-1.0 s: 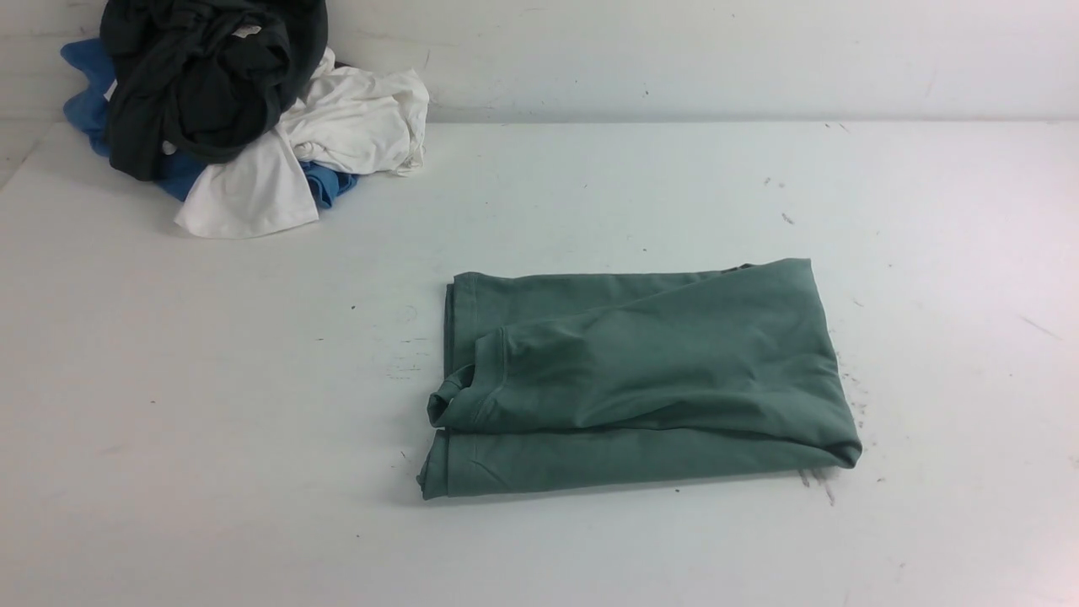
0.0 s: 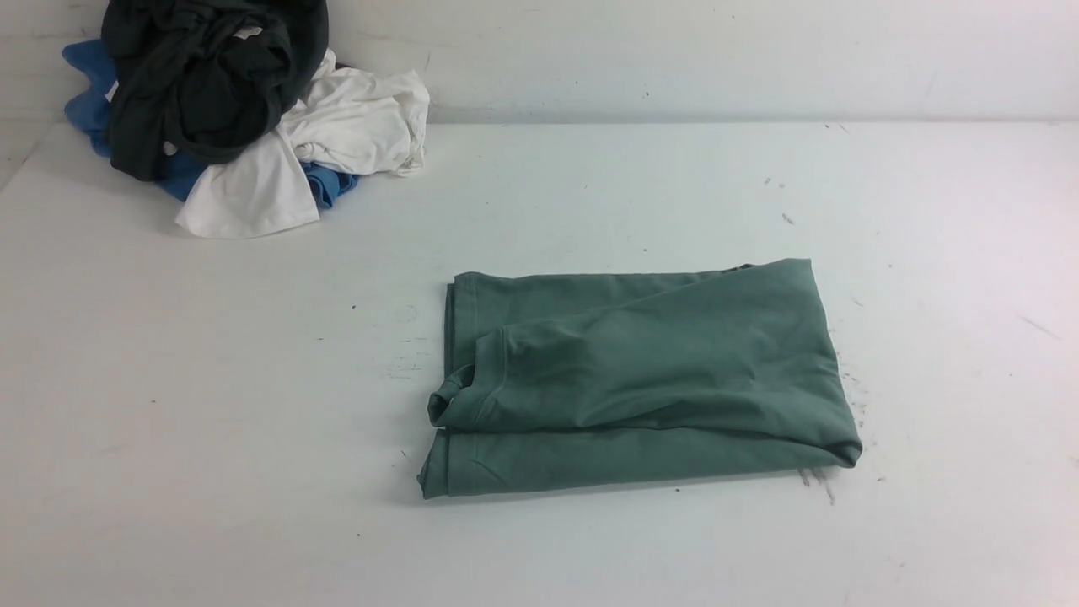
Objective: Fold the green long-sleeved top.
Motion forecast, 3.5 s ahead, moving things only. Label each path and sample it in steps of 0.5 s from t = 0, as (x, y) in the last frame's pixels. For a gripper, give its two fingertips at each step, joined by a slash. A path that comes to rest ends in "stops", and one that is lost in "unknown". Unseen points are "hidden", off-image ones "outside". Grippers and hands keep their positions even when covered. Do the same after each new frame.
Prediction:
robot's left gripper: outside outside outside outside outside outside stops

